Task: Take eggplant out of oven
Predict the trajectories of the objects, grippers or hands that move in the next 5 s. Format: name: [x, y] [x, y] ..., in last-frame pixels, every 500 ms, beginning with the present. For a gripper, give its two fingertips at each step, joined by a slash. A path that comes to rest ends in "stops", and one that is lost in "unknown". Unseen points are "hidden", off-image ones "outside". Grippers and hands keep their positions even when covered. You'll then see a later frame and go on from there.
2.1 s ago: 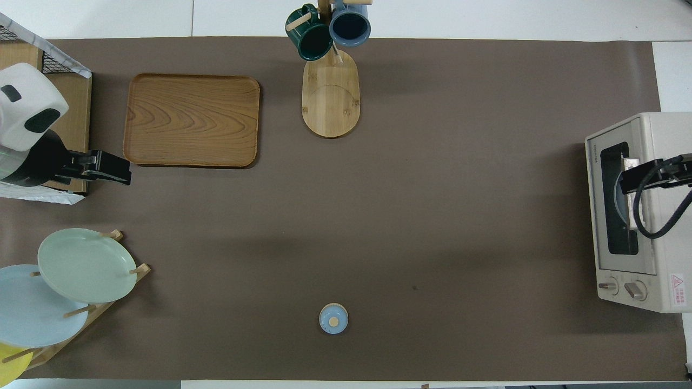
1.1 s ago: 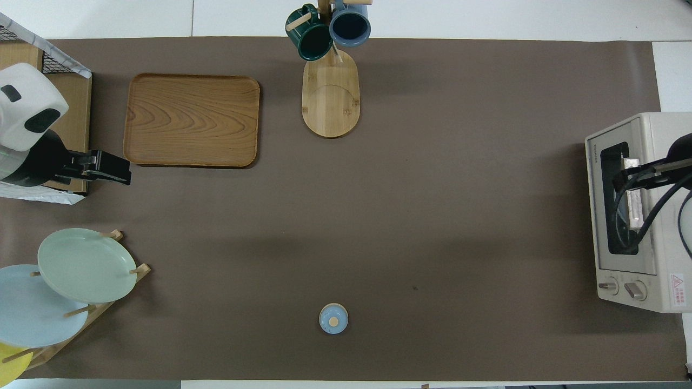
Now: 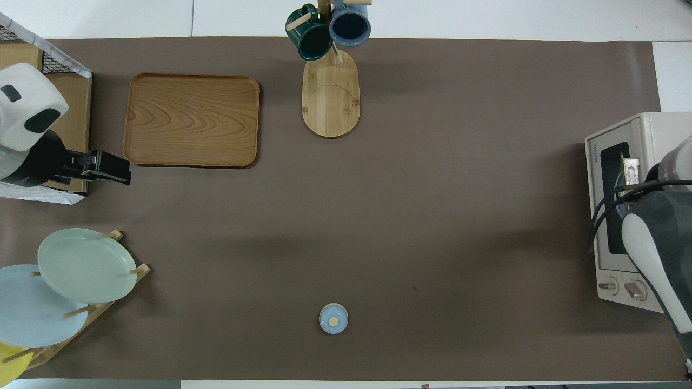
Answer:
oven door with glass window: [621, 198] [606, 198] [583, 199] [568, 201] [564, 202] stops
light blue plate: hidden hidden hidden hidden [647, 198] [647, 198] hidden hidden [613, 194] [587, 203] [488, 220]
robot's right gripper: [638, 196]/[638, 196] [606, 196]/[606, 196] [546, 195]/[546, 195] [523, 197]/[523, 198] [520, 198]/[520, 198] [513, 201]/[513, 201] [537, 197]/[526, 197] [585, 202]/[567, 204] [578, 205]/[564, 208] [554, 203]/[553, 203] [423, 213]/[422, 213]

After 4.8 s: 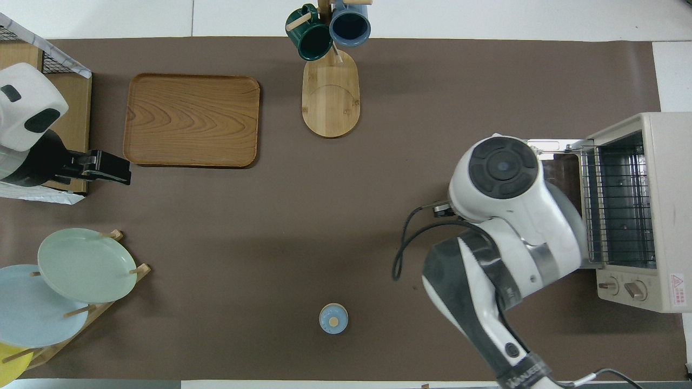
oven door with glass window: [561, 203] [561, 203] [561, 203] [561, 203] [561, 203] [561, 203] [561, 203] [563, 202] [606, 198] [620, 198] [621, 198]
light blue plate: [544, 221] [395, 216] [364, 209] [356, 209] stops
dark purple eggplant: hidden [408, 214] [377, 207] hidden [355, 213] [355, 213] [355, 213] [355, 213] [355, 213] [351, 210] [276, 156]
robot's left gripper: [124, 176]/[67, 176] [124, 176]/[67, 176] [123, 178]/[66, 178] [123, 178]/[66, 178] [155, 171]/[100, 177] [294, 173]/[253, 196] [357, 183]/[333, 215] [366, 192]/[345, 224] [364, 194]/[346, 223] [354, 198]/[347, 209] [280, 140]/[268, 148]
robot's right gripper: [466, 208]/[465, 208] [339, 218]/[338, 218] [320, 208]/[319, 208] [360, 192]/[342, 195] [464, 184]/[464, 184] [502, 200]/[502, 200] [518, 201]/[517, 201] [526, 198]/[525, 199] [605, 187]/[604, 187] [641, 193]/[635, 195] [645, 190]/[617, 196]

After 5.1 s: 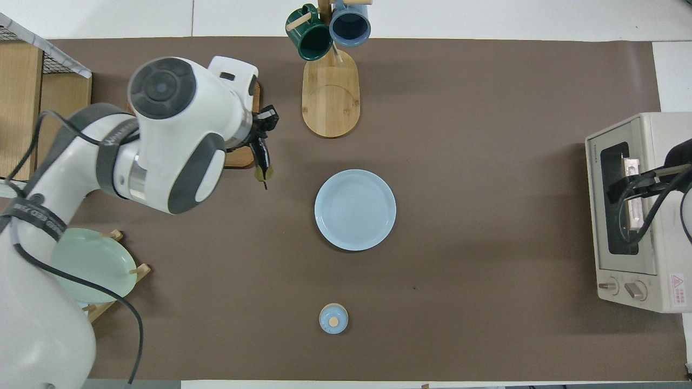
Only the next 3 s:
dark purple eggplant: [258, 144] [196, 131] [192, 124] stops
robot's left gripper: [251, 128]/[238, 135] [180, 124]/[166, 126] [200, 119]/[187, 119] [204, 115]/[180, 116] [198, 103]/[158, 108] [158, 115]/[108, 124] [139, 171]/[82, 178]
robot's right gripper: [649, 189]/[613, 196] [657, 186]/[604, 196] [663, 186]/[610, 195] [667, 183]/[613, 192] [679, 176]/[622, 186] stops

